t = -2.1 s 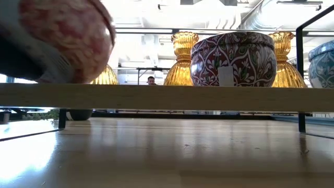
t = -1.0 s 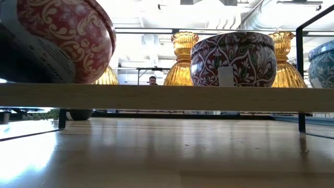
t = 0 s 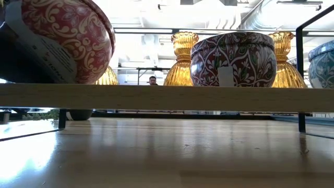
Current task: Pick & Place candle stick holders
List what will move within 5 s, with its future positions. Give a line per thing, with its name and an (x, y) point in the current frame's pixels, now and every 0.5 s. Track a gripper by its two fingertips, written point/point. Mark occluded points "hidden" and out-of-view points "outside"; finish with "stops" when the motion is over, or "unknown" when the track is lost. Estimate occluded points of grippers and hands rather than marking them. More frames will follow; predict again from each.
red and gold floral ceramic pot: (58, 37) (55, 37) (62, 38) (58, 38) (50, 41) (51, 42) (51, 42) (66, 47) (82, 53) (86, 55) (86, 55)
left gripper: (52, 81)/(73, 6) (49, 80)/(70, 6) (50, 81)/(73, 6) (32, 77)/(65, 4) outside outside outside (44, 32)/(94, 8) outside outside outside

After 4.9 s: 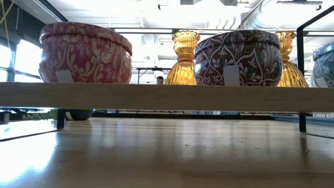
left gripper: outside outside outside outside outside outside outside (65, 44)/(73, 34) (55, 45)/(66, 34) (58, 48)/(71, 37) (59, 50)/(72, 39)
right gripper: outside outside outside outside outside (284, 19)/(292, 52) (274, 29)/(288, 57) (282, 42)/(291, 58) (282, 44)/(290, 60) (281, 44)/(290, 59) (284, 44)/(292, 58)

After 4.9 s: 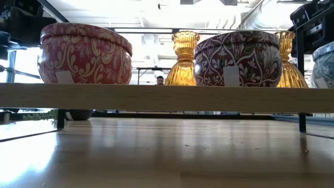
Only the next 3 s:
left gripper: (58, 50)/(72, 39) (59, 53)/(74, 41) (60, 55)/(76, 42) stops

